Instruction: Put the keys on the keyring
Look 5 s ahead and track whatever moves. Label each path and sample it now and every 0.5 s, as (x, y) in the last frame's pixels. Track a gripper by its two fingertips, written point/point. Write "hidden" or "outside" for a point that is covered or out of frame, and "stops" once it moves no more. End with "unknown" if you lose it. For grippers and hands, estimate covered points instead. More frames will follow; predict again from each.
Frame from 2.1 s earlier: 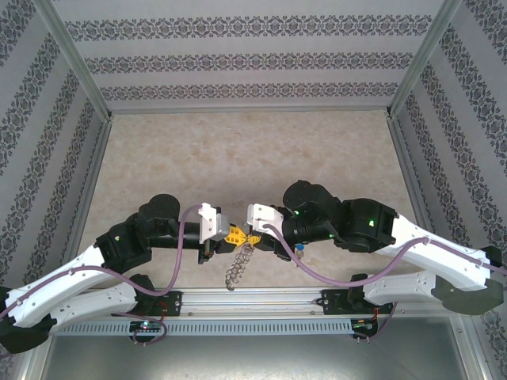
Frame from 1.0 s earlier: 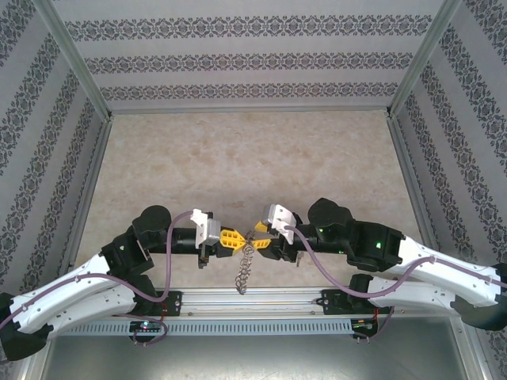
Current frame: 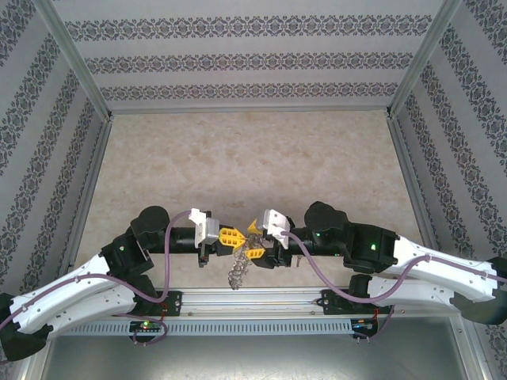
key with blue head: (299, 253) (299, 253) (299, 253) (299, 253) (299, 253) (299, 253) (299, 253) hidden (265, 238) (251, 256) (243, 250)
robot's left gripper: (245, 241)/(245, 241) (240, 233)/(240, 233) (232, 235)/(232, 235) (231, 235)/(232, 235) (232, 235)/(232, 235) (233, 236)/(233, 236) (233, 237)/(233, 237) (237, 241)/(237, 241) stops
robot's right gripper: (245, 252)/(248, 232) (269, 234)/(281, 217) (298, 238)/(314, 236) (301, 250)/(310, 250) (299, 250)/(306, 249) (299, 249)/(304, 249) (300, 246)/(301, 246) (290, 232)/(290, 231) (266, 232)/(266, 232) (251, 250)/(251, 250) (244, 246)/(245, 245)

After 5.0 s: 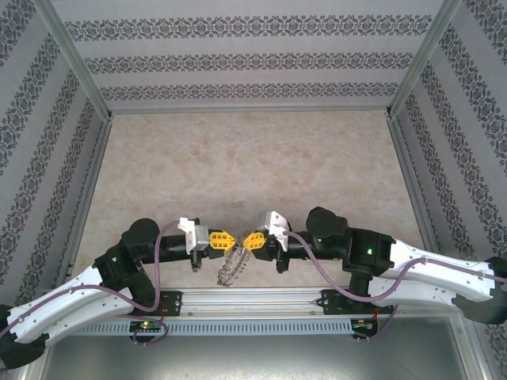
robot's right gripper: (244, 246)/(244, 245) (243, 242)/(243, 241) (243, 240)/(243, 240) (244, 237)/(244, 236) (244, 234)/(244, 234) (240, 239)/(244, 230) (247, 247)/(250, 232) (239, 247)/(240, 238) (241, 250)/(241, 240) (241, 247)/(241, 246) (245, 246)/(245, 245)

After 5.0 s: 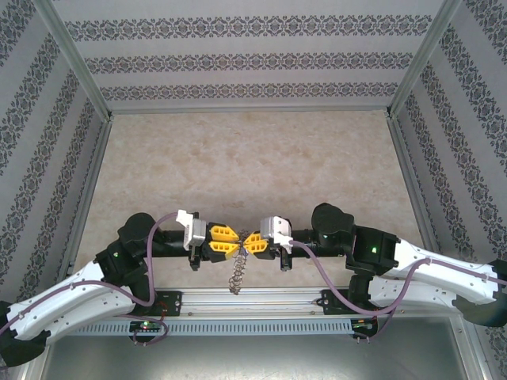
large metal keyring with small rings: (239, 262) (248, 256) (253, 253) (254, 254) (253, 255) (253, 257) (254, 260) (247, 257) (246, 252) (248, 247) (248, 244)
key with blue head: (245, 251) (251, 245) (254, 244) (255, 244) (255, 243) (256, 242) (257, 250) (252, 245) (249, 242) (246, 240) (245, 238)
robot's left gripper: (239, 239)/(239, 246) (233, 216)/(235, 227) (241, 223)/(245, 241) (248, 228)/(250, 242) (250, 239)/(251, 239) (248, 240)/(248, 240) (247, 238)/(247, 238) (246, 235)/(246, 235) (243, 232)/(243, 232) (242, 229)/(242, 229) (241, 227)/(241, 227)
robot's right gripper: (245, 246)/(245, 245) (254, 237)/(254, 236) (257, 238)/(258, 237) (254, 240)/(254, 239) (255, 239)/(255, 238) (255, 241)/(257, 234) (253, 242)/(254, 235) (251, 241)/(252, 232) (246, 237)/(247, 234) (247, 238)/(249, 228) (243, 233)/(245, 224)

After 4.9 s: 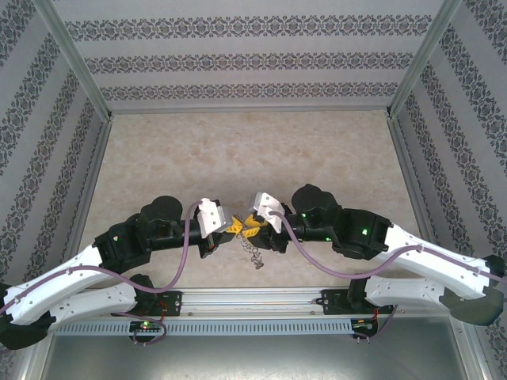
large metal keyring with small rings: (249, 243) (244, 246) (240, 249) (242, 248) (240, 250) (240, 251) (241, 250) (242, 249) (243, 253) (245, 259) (249, 257)
robot's left gripper: (242, 227)/(242, 227) (240, 228)/(240, 228) (239, 228)/(239, 228) (239, 229)/(239, 229) (236, 230)/(236, 230) (236, 230)/(236, 231) (238, 229)/(238, 229) (238, 229)/(238, 229) (242, 234)/(242, 234) (245, 238)/(245, 238) (245, 239)/(245, 239)
robot's right gripper: (244, 234)/(246, 224) (244, 227)/(244, 227) (244, 228)/(244, 227) (245, 230)/(246, 229) (241, 233)/(242, 232) (241, 233)/(241, 232) (244, 236)/(246, 232) (251, 241)/(255, 232) (254, 248)/(255, 230) (249, 249)/(249, 235) (247, 244)/(247, 241)

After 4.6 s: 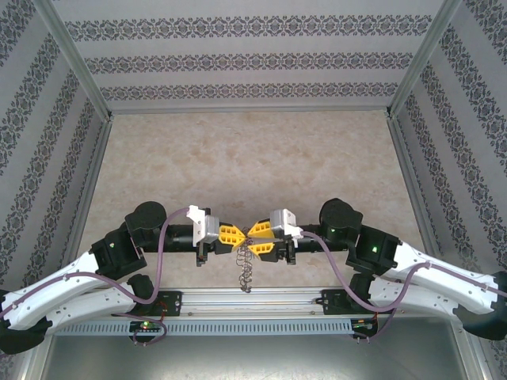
large metal keyring with small rings: (246, 260) (250, 257) (253, 251) stops
key with blue head: (248, 245) (250, 245) (251, 245) hidden hidden hidden (263, 243) (261, 240) stops
robot's left gripper: (245, 239)/(245, 239) (245, 239)/(245, 239) (244, 224)/(246, 233) (252, 221)/(254, 231) (256, 224)/(257, 234) (259, 229)/(260, 235) (260, 234)/(260, 234) (254, 234)/(254, 234) stops
robot's right gripper: (248, 248)/(248, 236) (247, 241)/(247, 241) (259, 227)/(260, 226) (262, 231)/(262, 230) (261, 235)/(261, 234) (262, 236)/(262, 235) (263, 236)/(263, 235) (265, 245)/(267, 233) (261, 244)/(263, 233) (261, 234)/(261, 234) (261, 230)/(261, 228)

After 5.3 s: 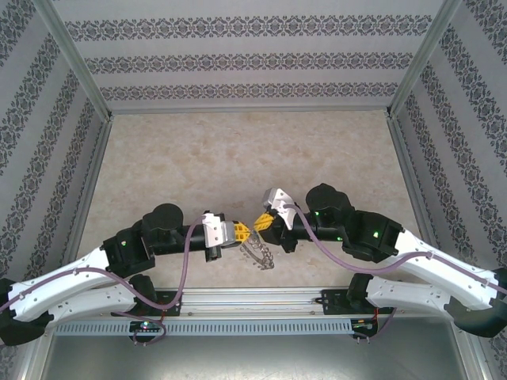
large metal keyring with small rings: (255, 249) (254, 254) (251, 253) (254, 263) (254, 259) (257, 254) stops
key with blue head: (256, 237) (255, 241) (257, 246) (259, 249) (257, 246) hidden hidden hidden hidden hidden (262, 245)
robot's left gripper: (250, 233)/(250, 233) (249, 234)/(249, 234) (250, 238)/(250, 238) (253, 243)/(253, 243) (254, 243)/(254, 243) (257, 230)/(257, 240) (255, 224)/(257, 233) (258, 226)/(260, 234) (261, 231)/(261, 231) (259, 234)/(259, 234) (258, 236)/(258, 236)
robot's right gripper: (254, 228)/(256, 224) (255, 227)/(256, 224) (267, 241)/(271, 225) (261, 249)/(261, 232) (256, 245)/(256, 241) (265, 239)/(265, 238) (264, 233)/(264, 233) (263, 231)/(263, 231) (264, 233)/(264, 232) (268, 235)/(271, 227) (264, 243)/(266, 233)

